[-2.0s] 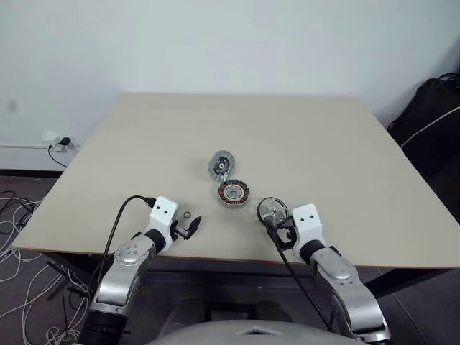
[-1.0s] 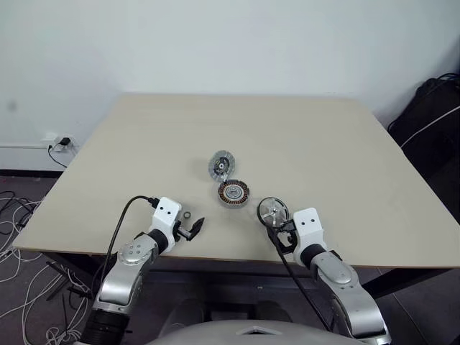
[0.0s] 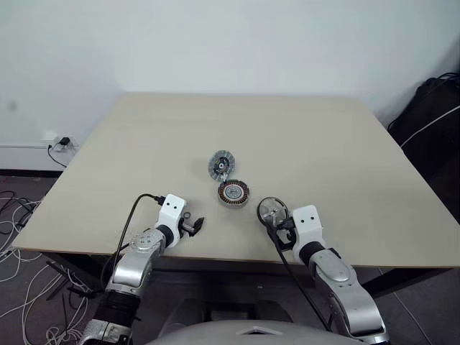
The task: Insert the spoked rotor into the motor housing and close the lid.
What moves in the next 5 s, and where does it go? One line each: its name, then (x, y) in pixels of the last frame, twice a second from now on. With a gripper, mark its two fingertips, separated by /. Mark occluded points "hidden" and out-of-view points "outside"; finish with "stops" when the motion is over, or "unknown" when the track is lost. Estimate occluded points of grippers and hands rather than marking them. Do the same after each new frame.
small metal bearing ring: (187, 215) (187, 215) (220, 198) (234, 192) (233, 192) (232, 192) (232, 192) (230, 192) (228, 192) stops
left gripper: (180, 212)/(204, 217) (184, 213)/(195, 215) (217, 196)/(223, 199) (232, 189)/(238, 192) (230, 189)/(242, 193) (214, 190)/(222, 192) (203, 206)/(207, 207) (206, 213)/(211, 214) stops
right gripper: (275, 226)/(282, 224) (276, 227)/(283, 225) (274, 224)/(280, 222) (271, 224)/(278, 222) (272, 225)/(279, 223) (267, 221)/(273, 219) (250, 200)/(256, 198) (233, 193)/(238, 190) (223, 191)/(228, 189) (220, 191)/(225, 188) (226, 190)/(231, 187)

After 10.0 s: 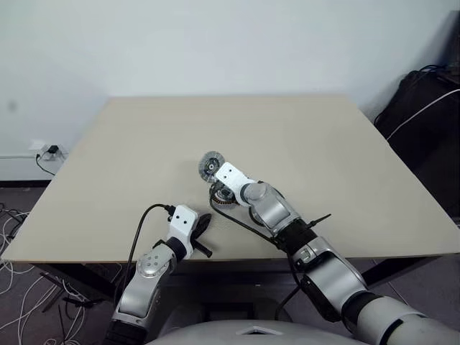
right gripper: (220, 192)/(224, 189) (218, 193)/(222, 190) (219, 193)/(224, 190) (221, 192)/(226, 189) (224, 190)/(229, 187) (225, 189)/(230, 186) (224, 188)/(229, 185) (224, 184)/(229, 181) (255, 182)/(260, 178) (285, 208)/(288, 203) (290, 218)/(289, 208)

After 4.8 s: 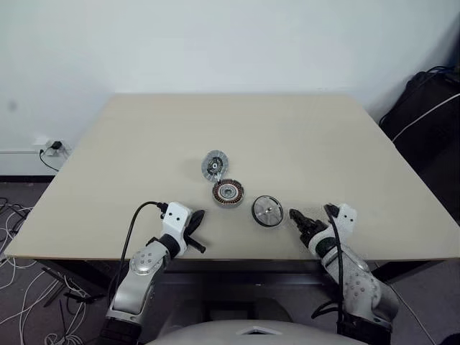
spoked rotor: (267, 211) (267, 211) (266, 210) (264, 209) (262, 208) (262, 208) (255, 190) (234, 179) (221, 180) (224, 183) (225, 187)
left gripper: (201, 210)/(205, 211) (202, 211)/(206, 213) (203, 212)/(207, 214) (203, 213)/(207, 214) (203, 213)/(207, 214) (203, 212)/(207, 213) (201, 214)/(205, 215) (197, 215)/(201, 216) (193, 217)/(197, 217) stops
right gripper: (291, 217)/(291, 209) (288, 219)/(285, 207) (283, 218)/(279, 206) (277, 217)/(273, 206) (271, 217)/(268, 207) (272, 218)/(269, 210) (264, 202)/(262, 193) (242, 189)/(240, 181) (228, 189)/(226, 181) (232, 191)/(230, 183) (233, 194)/(231, 186)

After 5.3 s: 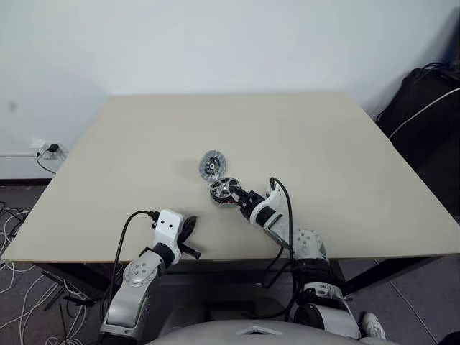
spoked rotor: (225, 189) (226, 192) (227, 192) (227, 192) (227, 192) (227, 192) (227, 192) (227, 192) (228, 192) (228, 192) (236, 196)
motor housing with copper coils: (227, 193) (227, 193) (227, 193) (227, 193) (227, 193) (227, 193) (227, 193) (227, 193) (228, 193) (228, 193) (236, 198)
round finned motor lid: (213, 166) (213, 166) (213, 166) (214, 166) (214, 166) (214, 166) (214, 166) (215, 166) (216, 166) (217, 165) (230, 168)
right gripper: (231, 195)/(229, 187) (247, 198)/(244, 188) (242, 199)/(242, 190) (230, 196)/(234, 189) (220, 192)/(226, 187) (222, 195)/(225, 188) (224, 197)/(225, 189) (224, 199)/(225, 188) (226, 203)/(227, 184) (228, 207)/(230, 181) (232, 211)/(240, 185)

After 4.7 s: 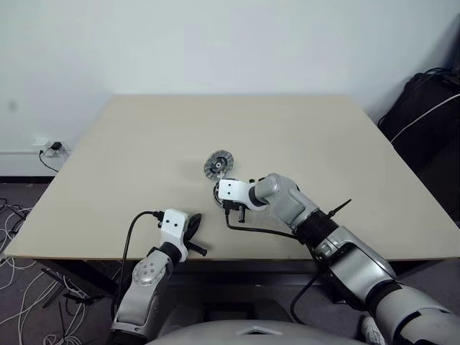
spoked rotor: (229, 192) (240, 198) (259, 208) (256, 210) (254, 211) (255, 216) (257, 216) (259, 216) (264, 215) (262, 214) (256, 208)
motor housing with copper coils: (229, 194) (240, 200) (258, 210) (256, 211) (254, 213) (255, 217) (257, 217) (259, 218) (263, 216) (262, 216) (254, 210)
round finned motor lid: (218, 165) (237, 170) (271, 180) (273, 186) (275, 189) (276, 190) (279, 191) (282, 192) (293, 196) (294, 200) (290, 202)
right gripper: (229, 208)/(230, 180) (234, 213)/(247, 188) (247, 217)/(270, 200) (244, 216)/(268, 203) (240, 213)/(267, 203) (226, 205)/(239, 191) (248, 216)/(253, 204) (266, 227)/(264, 214) (269, 231)/(263, 206) (264, 231)/(264, 204) (251, 223)/(259, 198)

